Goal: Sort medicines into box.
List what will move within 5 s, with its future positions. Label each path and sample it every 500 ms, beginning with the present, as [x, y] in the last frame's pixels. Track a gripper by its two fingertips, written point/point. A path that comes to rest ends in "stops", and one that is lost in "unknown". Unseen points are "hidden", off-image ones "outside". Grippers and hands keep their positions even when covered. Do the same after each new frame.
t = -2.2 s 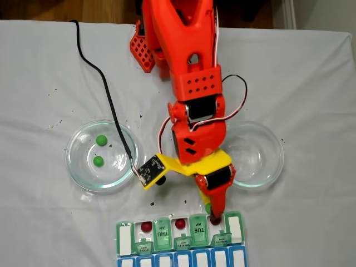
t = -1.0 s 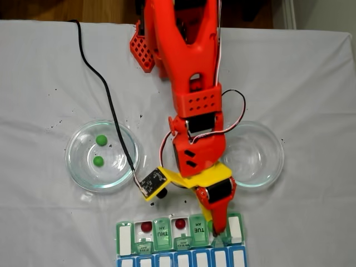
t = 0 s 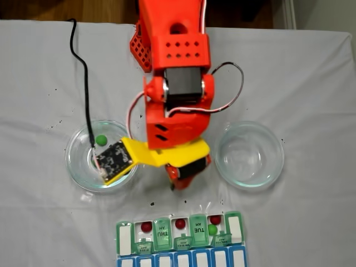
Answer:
gripper: [176, 187]/[176, 187] [124, 165]/[124, 165] [106, 149]/[106, 149] [106, 144]/[114, 154] [103, 138]/[113, 148] [97, 143]/[111, 154] [99, 144]/[116, 150] [96, 142]/[116, 146] [94, 138]/[112, 139] [94, 137]/[108, 135] [97, 131]/[110, 128]

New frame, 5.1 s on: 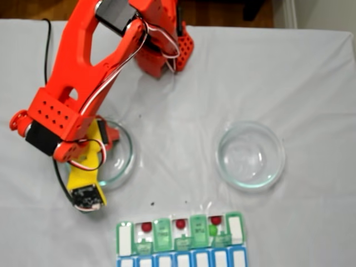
green ball pill: hidden hidden hidden hidden hidden hidden [178, 220] [174, 226] [170, 231] [172, 225] [176, 221]
gripper: [97, 130]/[109, 128] [103, 122]/[109, 121] [99, 123]/[106, 123] [94, 157]/[101, 160] [136, 213]/[141, 218] [176, 219]/[181, 223] [179, 221]/[183, 225] [173, 226]/[178, 231] [174, 234]/[178, 240] [172, 222]/[176, 227] [178, 223]/[183, 228]

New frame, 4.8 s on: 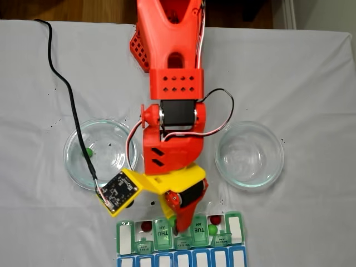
green ball pill: [174, 221] [179, 220] [180, 228] [180, 230] stops
gripper: [175, 225]/[180, 230] [180, 223]/[185, 228] [180, 230]/[185, 235] [179, 224]/[192, 238] [144, 201]/[145, 201] [99, 169]/[99, 169] [89, 152]/[92, 164] [86, 144]/[92, 159] [82, 153]/[88, 166] [83, 160]/[88, 170] [89, 162]/[92, 167]

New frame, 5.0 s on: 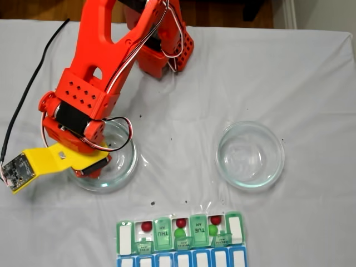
green ball pill: hidden hidden [145, 224] [147, 229] [145, 233] [142, 235] stops
gripper: [89, 162]/[92, 167] [100, 166]/[103, 171] [137, 221]/[139, 227] [148, 226]/[150, 231] [146, 240]/[149, 246] [145, 245]/[151, 254] [144, 235]/[145, 235] [168, 243]/[168, 243] [222, 255]/[222, 255] [230, 258]/[230, 258] [222, 236]/[222, 236]

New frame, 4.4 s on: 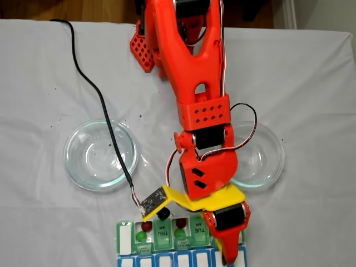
green MON pill box lid: [221, 239] [220, 236] [219, 233] [217, 229] stops
green WED pill box lid: [183, 243] [183, 243] [183, 243] [183, 243] [183, 243] [183, 243] [182, 238] stops
gripper: [230, 262]/[230, 262] [224, 239]/[224, 239] [222, 225]/[222, 225] [217, 214]/[217, 214] [214, 221]/[214, 221] [185, 261]/[185, 261] [182, 239]/[182, 239] [177, 221]/[177, 221] [176, 218]/[176, 218] [183, 196]/[183, 196] [173, 231]/[173, 231]

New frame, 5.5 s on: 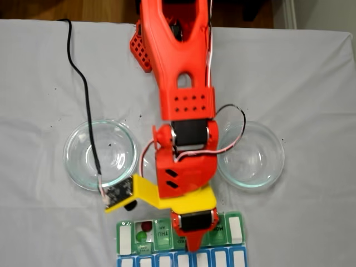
gripper: [192, 249]/[192, 249] [189, 229]/[189, 229] [185, 226]/[185, 226] [188, 210]/[188, 210] [182, 218]/[182, 218] [175, 216]/[175, 216] [160, 222]/[160, 222] [169, 222]/[169, 223] [172, 239]/[172, 239] [179, 245]/[179, 245] [186, 236]/[186, 236]

